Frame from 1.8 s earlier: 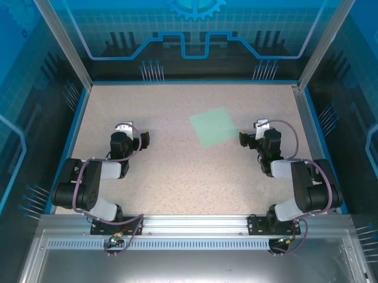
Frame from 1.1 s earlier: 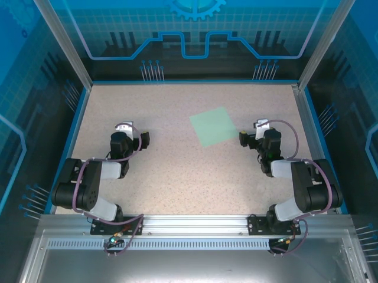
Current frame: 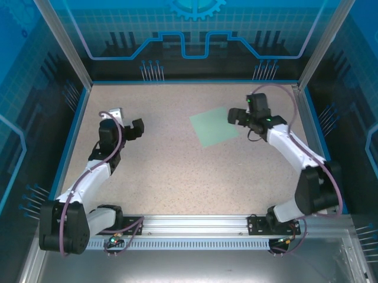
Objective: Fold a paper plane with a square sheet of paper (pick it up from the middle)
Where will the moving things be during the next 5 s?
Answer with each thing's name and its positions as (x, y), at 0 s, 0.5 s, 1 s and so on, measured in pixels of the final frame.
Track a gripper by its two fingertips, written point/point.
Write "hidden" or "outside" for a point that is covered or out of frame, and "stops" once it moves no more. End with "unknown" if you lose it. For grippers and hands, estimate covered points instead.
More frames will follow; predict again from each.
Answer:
light green paper sheet: (214, 126) (214, 126) (211, 141) (207, 156) (204, 163) stops
robot's left gripper: (118, 124)/(138, 120) (129, 135)/(145, 128) (130, 137)/(146, 129) (131, 139)/(146, 131) (131, 139)/(147, 131) (132, 142)/(148, 134) stops
robot's right gripper: (233, 115)/(254, 118) (198, 123)/(216, 125) (197, 128)/(215, 131) (189, 161)/(208, 162) (190, 165)/(209, 157) (194, 165)/(210, 157) (195, 169)/(211, 161) stops

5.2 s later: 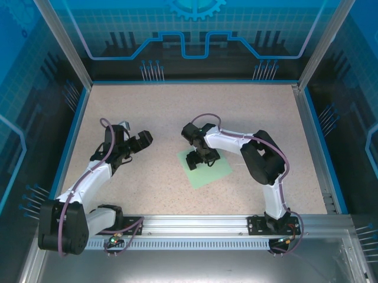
light green paper sheet: (204, 163) (204, 163) (204, 163) (190, 155) (187, 150) (191, 154) (195, 158) stops
robot's left gripper: (133, 145)/(149, 137) (133, 145)/(149, 137) (133, 146)/(149, 137) (144, 148)/(157, 142) (159, 149)/(170, 145) (162, 151)/(174, 147) (164, 151)/(175, 147) (172, 154)/(181, 150) (175, 155)/(184, 152) (176, 155)/(183, 152) (178, 154)/(183, 152)
robot's right gripper: (195, 167)/(211, 161) (196, 167)/(210, 162) (197, 166)/(205, 164) (187, 155)/(193, 156) (188, 148)/(193, 151) (196, 157)/(201, 160) (198, 159)/(204, 161) stops

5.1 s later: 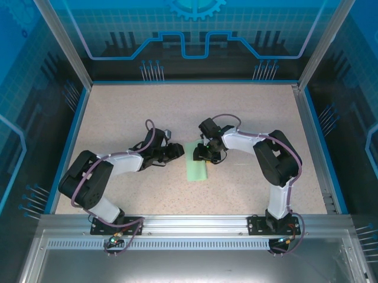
robot's left gripper: (178, 154)/(183, 151) (180, 155)/(185, 152) (185, 155)/(188, 153) (187, 155)/(190, 154) (187, 156)/(190, 155) (187, 157)/(189, 156) stops
robot's right gripper: (197, 161)/(205, 162) (197, 161)/(205, 162) (197, 161)/(205, 162) (198, 161)/(205, 162) (198, 162)/(206, 163) (198, 162)/(206, 163) (198, 162)/(206, 163) (196, 160)/(206, 161) (201, 153)/(206, 153) (195, 159)/(199, 159) (199, 162)/(203, 162)

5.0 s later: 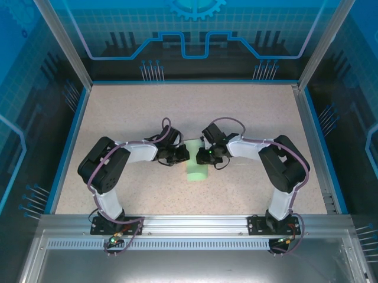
robot's right gripper: (199, 162)/(203, 162) (199, 163)/(203, 163) (198, 168)/(201, 168) (203, 175)/(206, 175) (197, 174)/(200, 174) (202, 182)/(205, 182) (194, 158)/(196, 158) (202, 157)/(204, 157) (200, 149)/(202, 149) (200, 150)/(203, 150) (205, 143)/(208, 144)

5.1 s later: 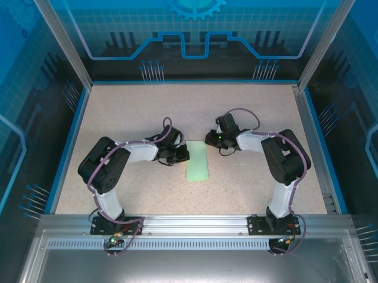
robot's left gripper: (186, 159)/(187, 158) (186, 159)/(187, 158) (186, 159)/(187, 158) (185, 159)/(187, 159) (197, 143)/(199, 142) (202, 144)/(203, 143) (202, 149)/(202, 148) (201, 150)/(202, 150) (201, 149)/(202, 149) (202, 147)/(203, 147) (206, 147)/(207, 147)
robot's right gripper: (207, 141)/(209, 141) (195, 140)/(198, 141) (198, 142)/(200, 143) (208, 132)/(211, 133) (207, 154)/(208, 155) (201, 161)/(202, 161) (201, 160)/(202, 161) (202, 163)/(203, 163) (204, 173)/(205, 173) (206, 174)/(207, 174) (205, 169)/(207, 169)

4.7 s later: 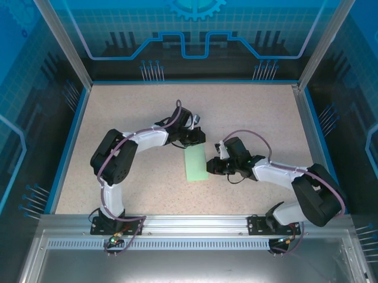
robot's left gripper: (204, 141)/(206, 141) (206, 151)/(206, 151) (206, 159)/(207, 159) (204, 160)/(205, 160) (204, 160)/(205, 160) (202, 157)/(203, 157) (203, 153)/(203, 153) (202, 139)/(203, 138) (204, 141)/(206, 141) (206, 152)/(207, 152) (205, 153)/(206, 153)

